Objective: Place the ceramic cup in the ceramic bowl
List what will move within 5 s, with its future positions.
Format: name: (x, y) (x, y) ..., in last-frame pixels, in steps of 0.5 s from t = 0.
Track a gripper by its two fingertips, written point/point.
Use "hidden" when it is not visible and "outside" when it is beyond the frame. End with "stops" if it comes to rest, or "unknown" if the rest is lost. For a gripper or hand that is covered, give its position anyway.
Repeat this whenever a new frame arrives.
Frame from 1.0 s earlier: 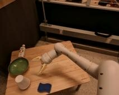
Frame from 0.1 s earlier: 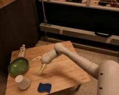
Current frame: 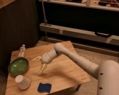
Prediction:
white cup: (23, 82) (23, 82) (23, 82) (23, 82) (23, 82) (23, 82) (23, 82) (23, 82) (22, 82) (22, 80) (24, 75)
robot's right gripper: (37, 74)/(32, 62) (37, 74)/(32, 62) (37, 74)/(32, 62) (35, 74)/(31, 61) (35, 75)/(31, 62) (32, 79)/(28, 65) (28, 81)/(25, 67) (25, 84)/(21, 70) (19, 87)/(15, 74) (18, 83)/(16, 79) (20, 74)/(20, 73)

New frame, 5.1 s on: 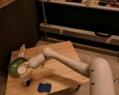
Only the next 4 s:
white cup: (25, 74) (22, 61) (19, 57) (16, 58) (17, 60) (20, 62) (20, 64) (19, 65) (19, 66)
robot's right gripper: (19, 72)/(19, 72) (16, 60)/(16, 59) (13, 56)/(13, 55) (11, 58)/(11, 57) (12, 59)/(11, 59) (16, 65)/(13, 60) (19, 68)/(12, 58) (18, 69)/(12, 59) (20, 67)/(14, 57)

